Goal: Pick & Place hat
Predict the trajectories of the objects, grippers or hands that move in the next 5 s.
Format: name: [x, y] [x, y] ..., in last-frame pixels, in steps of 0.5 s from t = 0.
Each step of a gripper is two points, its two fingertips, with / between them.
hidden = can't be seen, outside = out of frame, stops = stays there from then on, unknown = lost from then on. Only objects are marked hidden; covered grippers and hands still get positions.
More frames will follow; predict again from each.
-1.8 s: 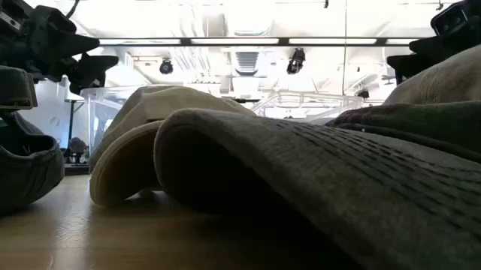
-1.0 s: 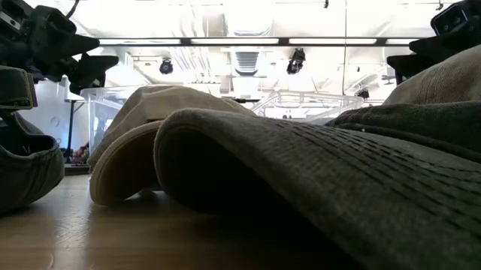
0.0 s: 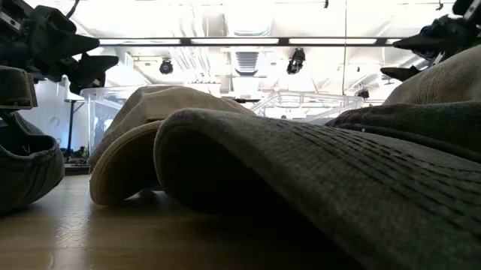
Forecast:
beige cap: [174, 131] [174, 131] [174, 131] [174, 131] [168, 131] [157, 129] [160, 117] [194, 95] [248, 54] [286, 24] hidden
beige cap: [169, 162] [169, 162] [169, 162] [169, 162] [161, 164] [148, 167] [145, 169] [162, 167] [169, 167] stops
tan cap: [451, 101] [451, 101] [451, 101] [451, 101] [450, 101] [449, 99] [452, 99] [461, 102] [466, 103] stops
dark grey cap with stitched brim: [346, 180] [346, 180] [346, 180] [346, 180] [341, 176] [334, 170] [334, 163] [342, 154] [346, 150] stops
robot's left gripper: [114, 68]/[98, 54] [116, 68]/[101, 55] [121, 65]/[113, 42] [120, 21]/outside [117, 10]/outside [126, 88]/[120, 68] [166, 105]/[161, 86] [190, 50]/[187, 25] outside outside [182, 10]/outside
robot's right gripper: [393, 47]/[382, 69] [394, 35]/[391, 61] [376, 74]/[387, 97] [340, 93]/[356, 118] [319, 128]/[340, 151] [300, 128]/[319, 151] [242, 101]/[256, 130] [264, 94]/[264, 95] outside [328, 49]/[328, 49] [303, 97]/[303, 97]

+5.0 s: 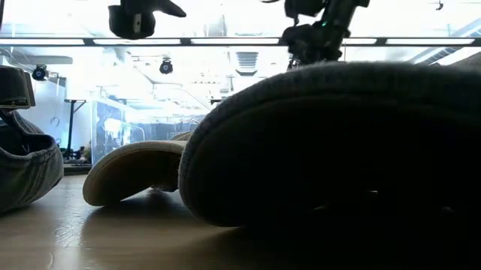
beige cap: [169, 168] [169, 168] [169, 168] [169, 168] [169, 168] [201, 162] [224, 151] [236, 127] [245, 84] [240, 26] [265, 39]
dark grey cap with stitched brim: [346, 150] [346, 150] [346, 150] [346, 150] [346, 150] [372, 145] [397, 153] [417, 173] stops
dark grey cap with metal buckle: [23, 146] [23, 146] [23, 146] [23, 146] [23, 146] [24, 154] stops
robot's left gripper: [182, 10]/outside [151, 24]/[152, 3] [94, 100]/[82, 82] [143, 106]/[130, 100] [117, 120]/[89, 133] [158, 146]/[149, 166] [177, 126]/[173, 143] [209, 113]/[208, 129] [207, 81]/[207, 81] outside [240, 18]/[240, 18]
robot's right gripper: [303, 97]/[303, 97] [288, 87]/[295, 92] [310, 34]/[310, 49] [319, 42]/[311, 61] [281, 57]/[281, 80] [271, 141]/[276, 159] [271, 133]/[267, 161] [258, 93]/[248, 127] [272, 49]/[259, 86] outside outside

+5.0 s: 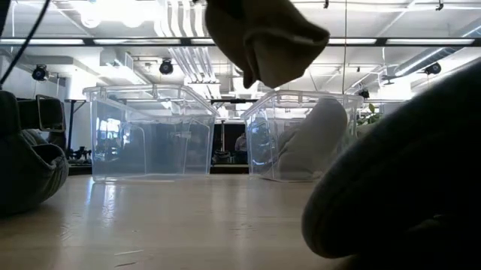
beige cap: [313, 141] [313, 141] [313, 141] [313, 141] [313, 141] [312, 142] [314, 143] [320, 144] [328, 144] [331, 143] [333, 143]
beige cap: [265, 39] [286, 75] [271, 73] [267, 76] [277, 88] [279, 105] [281, 117] [290, 123] [304, 122] [303, 124] [303, 126]
clear plastic bin: [302, 136] [302, 136] [302, 136] [302, 136] [302, 136] [302, 136] [302, 136] [305, 136] [312, 135] [316, 134] [320, 133]
robot's left gripper: [240, 18]/[240, 18] [258, 67]/[259, 66] [248, 69]/[249, 69] [255, 64]/[256, 64] [260, 73]/[261, 72] [261, 64]/[269, 58] [272, 61]/[285, 49] [251, 62]/[265, 53] [303, 64]/[316, 53] [291, 89]/[304, 83] [242, 49]/[254, 42]
robot's right gripper: outside outside [308, 30]/[320, 40] [289, 24]/[298, 37] [307, 30]/[308, 32] [316, 42]/[317, 46] [319, 44]/[321, 48] [324, 48]/[325, 52] [328, 51]/[331, 56] [332, 50]/[336, 56] [384, 91]/[387, 92]

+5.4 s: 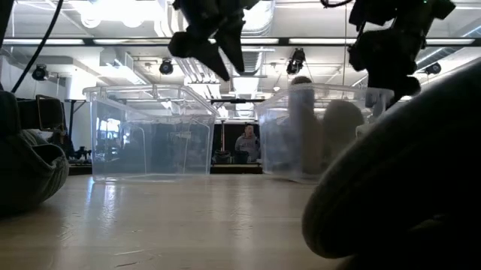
beige cap: [335, 143] [295, 143] stops
beige cap: [302, 127] [260, 129] stops
dark grey cap with stitched brim: [417, 173] [417, 173] [417, 173] [417, 173] [417, 173] [417, 172] [418, 169] [420, 166] [421, 164] [418, 166] [416, 168]
clear plastic bin: [150, 133] [150, 133] [150, 133] [138, 116] [131, 106] [131, 106] [131, 107] [130, 108] [129, 110] [139, 124] [145, 133]
clear plastic bin: [323, 133] [280, 130] stops
robot's left gripper: [227, 75]/[239, 68] [227, 78]/[240, 72] [211, 51]/[217, 33] [222, 84]/[232, 54] [203, 75]/[216, 53] [159, 0]/outside [145, 4]/[141, 11] [152, 29]/[150, 40] [145, 50]/[145, 51] [166, 85]/[165, 86] [183, 98]/[181, 102]
robot's right gripper: [366, 108]/[373, 116] [323, 82]/[331, 90] [395, 58]/[404, 75] outside outside outside outside outside outside [472, 88]/outside [461, 87]/outside

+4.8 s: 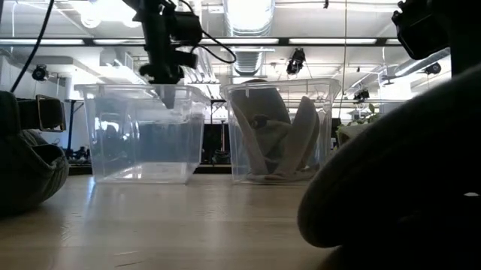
tan cap: [402, 154] [402, 154] [402, 154] [402, 154] hidden hidden hidden [347, 97] [304, 68] [281, 51] [281, 59]
dark grey cap with stitched brim: [416, 168] [416, 168] [416, 168] [411, 161] [390, 130] [374, 127] [350, 151] [343, 187] [335, 185] [331, 184] [331, 184]
robot's left gripper: [171, 105]/[169, 105] [180, 63]/[179, 66] outside [287, 58]/[308, 6] [320, 154]/[350, 116] [323, 136]/[350, 100] [340, 123]/[357, 100] outside outside [256, 28]/[257, 28] outside
robot's right gripper: [462, 88]/outside [462, 87]/outside [471, 81]/outside outside outside outside [421, 124]/[426, 154] outside outside outside/[445, 14] outside/[446, 19]

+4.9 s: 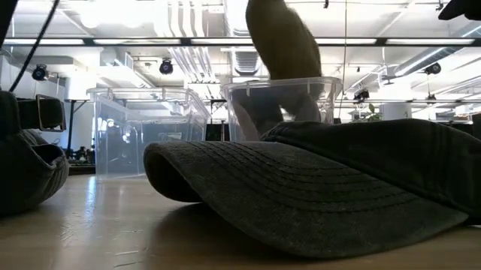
beige cap: [298, 141] [286, 136] [277, 135] [287, 140] [305, 143] stops
beige cap: [260, 129] [242, 128] [230, 129] [240, 133] [258, 136] stops
tan cap: [286, 52] [264, 83] [247, 109] [255, 118] [279, 116] stops
dark grey cap with stitched brim: [331, 184] [331, 184] [331, 184] [331, 184] [331, 184] [331, 184] [333, 183] [334, 177] [334, 161] [286, 138] [225, 115]
dark grey cap with metal buckle: [27, 155] [27, 155] [27, 155] [27, 155] [27, 155] [27, 156] [27, 157] [35, 157] [55, 157] [63, 158] [68, 158]
clear plastic bin: [282, 130] [263, 126] [249, 124] [262, 127] [284, 131] stops
robot's left gripper: outside [267, 14]/[267, 14] [266, 80]/[266, 80] [261, 104]/[268, 102] [276, 93]/[290, 85] outside [130, 15]/outside [92, 172]/[145, 125] [225, 126]/[250, 89] [226, 28]/[226, 27] outside
robot's right gripper: outside/[446, 16] outside/[447, 24] outside/[447, 24] [442, 4]/[448, 32] [451, 12]/[458, 40] [464, 7]/[467, 44] [399, 91]/[407, 126] [411, 178]/[427, 213] [379, 167]/[398, 210] [399, 101]/[406, 146] [373, 26]/[376, 55]

